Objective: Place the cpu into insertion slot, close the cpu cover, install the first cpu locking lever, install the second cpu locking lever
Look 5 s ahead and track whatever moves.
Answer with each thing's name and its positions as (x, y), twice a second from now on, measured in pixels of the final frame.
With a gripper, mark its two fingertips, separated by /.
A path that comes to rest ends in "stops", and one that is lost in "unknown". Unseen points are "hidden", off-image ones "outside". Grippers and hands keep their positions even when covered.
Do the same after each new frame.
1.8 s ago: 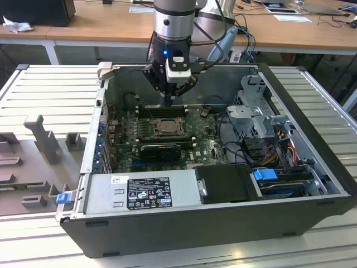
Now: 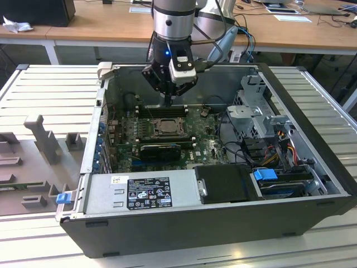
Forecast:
metal cpu locking lever: (148, 110) (148, 110) (148, 110) (148, 110) (148, 110) (148, 110) (148, 110) (148, 110) (149, 110) (150, 109) (159, 112)
gripper: (168, 106)/(168, 106) (168, 106)/(168, 106) (168, 107)/(168, 106) (168, 108)/(168, 108) (168, 108)/(167, 108) (162, 107)/(162, 107) (151, 108)/(151, 108) (145, 111)/(144, 111) (139, 110)/(139, 110) (143, 107)/(142, 107) (153, 107)/(152, 107)

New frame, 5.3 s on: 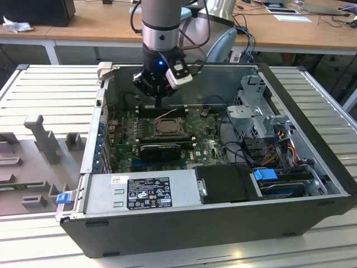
gripper: (159, 107)/(159, 107) (163, 106)/(163, 106) (165, 109)/(165, 109) (166, 111)/(166, 111) (169, 111)/(169, 111) (171, 113)/(171, 113) (172, 115)/(172, 115) (172, 116)/(172, 116) stops

